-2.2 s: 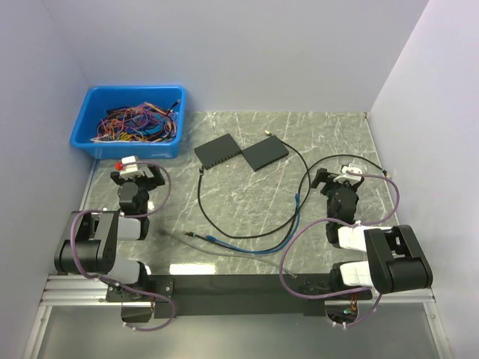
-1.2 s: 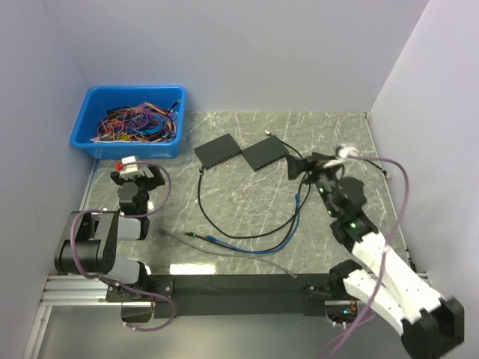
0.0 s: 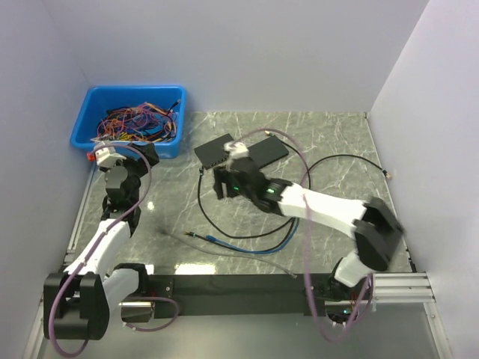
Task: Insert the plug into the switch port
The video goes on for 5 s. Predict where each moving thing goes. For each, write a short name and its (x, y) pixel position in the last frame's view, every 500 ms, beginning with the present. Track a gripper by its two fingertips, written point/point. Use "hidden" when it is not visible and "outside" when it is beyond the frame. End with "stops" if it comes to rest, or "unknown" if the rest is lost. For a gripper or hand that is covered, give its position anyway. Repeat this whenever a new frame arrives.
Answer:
robot's left gripper: (133, 156)/(151, 143) (138, 170)/(154, 156) (141, 177)/(156, 162) (151, 175)/(167, 163) (177, 170)/(190, 165) (185, 167)/(195, 163) (187, 166)/(193, 165) (190, 165)/(191, 165) (187, 167)/(187, 166) (184, 169)/(185, 169) (183, 171)/(185, 170)
robot's right gripper: (214, 187)/(231, 181) (197, 207)/(207, 202) (197, 207)/(202, 205) (204, 210)/(204, 210) (208, 202)/(208, 202) (212, 214)/(212, 214) (206, 220)/(206, 220) (206, 223)/(206, 223) (203, 207)/(216, 196) (185, 189)/(198, 180) (186, 189)/(186, 189)

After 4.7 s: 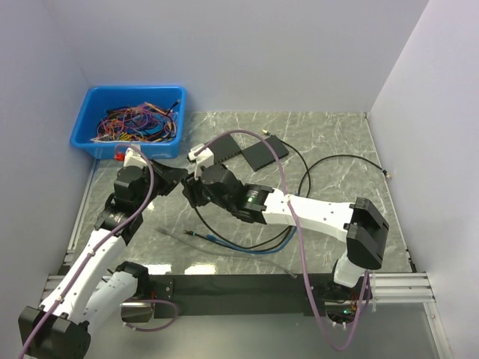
robot's right gripper: (184, 191)/(195, 184) (190, 192)/(190, 192) (200, 194)/(200, 194) (195, 195)/(195, 195) (196, 194)/(196, 194) (195, 194)/(195, 194) (196, 190)/(204, 185) (192, 187)/(200, 182) (189, 192)/(196, 187) (188, 192)/(192, 189) (190, 190)/(191, 190)

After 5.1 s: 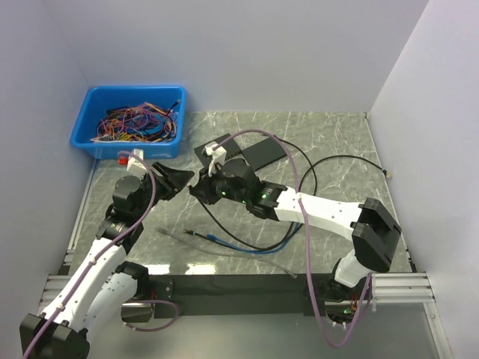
black network switch: (218, 151) (218, 151) (218, 151) (217, 151) (215, 155) (212, 162) (205, 182) (202, 190) stops
black cable with plugs: (262, 206) (285, 186) (290, 170) (291, 167) (289, 169) (287, 172) (284, 182) (285, 194) (286, 204) stops
robot's left gripper: (185, 177)/(192, 172) (183, 177)/(191, 171) (185, 156)/(193, 150) (195, 160)/(201, 155) (198, 161)/(204, 157) (198, 175)/(204, 170) (190, 201)/(197, 197) (175, 184)/(184, 179) (171, 180)/(180, 175) (182, 179)/(188, 175) (185, 184)/(191, 180)
robot's right gripper: (192, 190)/(193, 190) (235, 161)/(236, 161) (241, 136)/(242, 136) (238, 140)/(240, 140) (234, 145)/(235, 145) (229, 152)/(230, 152) (220, 173)/(221, 173) (225, 174)/(226, 174) (229, 220)/(230, 220) (216, 213)/(218, 213) (216, 214)/(217, 213)

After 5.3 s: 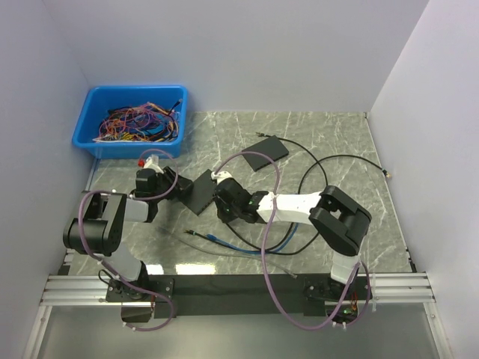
robot's left gripper: (185, 185)/(191, 181) (184, 185)/(189, 181) (188, 186)/(193, 183) (188, 186)/(194, 183) (189, 186)/(194, 183) (190, 185)/(195, 182) (193, 183)/(199, 181) (200, 181)/(206, 180) (209, 187)/(214, 186) (204, 182)/(210, 180) (193, 164)/(200, 161)
robot's right gripper: (220, 215)/(221, 215) (216, 214)/(217, 214) (211, 216)/(212, 215) (213, 215)/(214, 215) (213, 214)/(214, 214) (212, 214)/(213, 213) (213, 213)/(215, 212) (214, 212)/(215, 211) (215, 208)/(216, 207) stops

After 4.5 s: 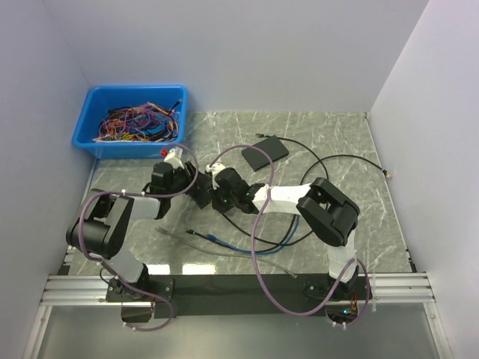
black network switch: (204, 186) (204, 186) (202, 188) (201, 190) (202, 191) (203, 191) (205, 191) (205, 191) (207, 193) (209, 194) (210, 195)
black cable with plugs: (282, 201) (282, 201) (283, 200) (284, 199) (285, 198) (285, 196) (285, 196) (285, 196) (287, 195) (289, 192) (290, 191)
robot's left gripper: (203, 180)/(210, 178) (193, 166)/(201, 163) (196, 181)/(203, 178) (196, 183)/(203, 180) (196, 185)/(204, 182) (196, 186)/(205, 184) (197, 184)/(206, 182) (196, 184)/(206, 182) (197, 189)/(208, 187) (188, 190)/(204, 187) (164, 187)/(181, 180)
robot's right gripper: (214, 205)/(215, 205) (214, 205)/(215, 204) (215, 206)/(216, 205) (217, 207)/(218, 206) (218, 206)/(219, 206) (219, 206)/(220, 205) (218, 207)/(219, 206) (218, 206)/(219, 205) (219, 207)/(222, 204) (213, 201)/(221, 195) (212, 210)/(219, 205)

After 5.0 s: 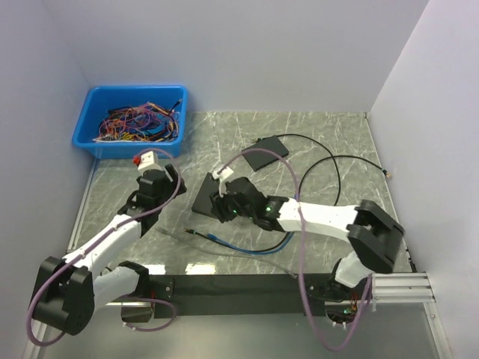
black network switch: (210, 195) (211, 195) (211, 195) (200, 197) (199, 197) (198, 195) (195, 194) (195, 194) (197, 191) stops
black cable with plugs: (290, 191) (290, 191) (290, 191) (274, 204) stops
robot's left gripper: (164, 187)/(181, 180) (186, 179)/(201, 175) (200, 181)/(213, 178) (205, 176)/(216, 175) (191, 172)/(204, 169) (177, 182)/(191, 177) (178, 184)/(191, 179) (175, 187)/(188, 181) (169, 187)/(181, 181) stops
robot's right gripper: (212, 210)/(219, 205) (229, 185)/(236, 184) (220, 199)/(226, 198) (208, 206)/(213, 205) (209, 192)/(215, 190) (213, 200)/(220, 198) (210, 196)/(216, 194) (209, 196)/(215, 192) (194, 226)/(200, 219) (191, 233)/(196, 226) (193, 236)/(195, 233)

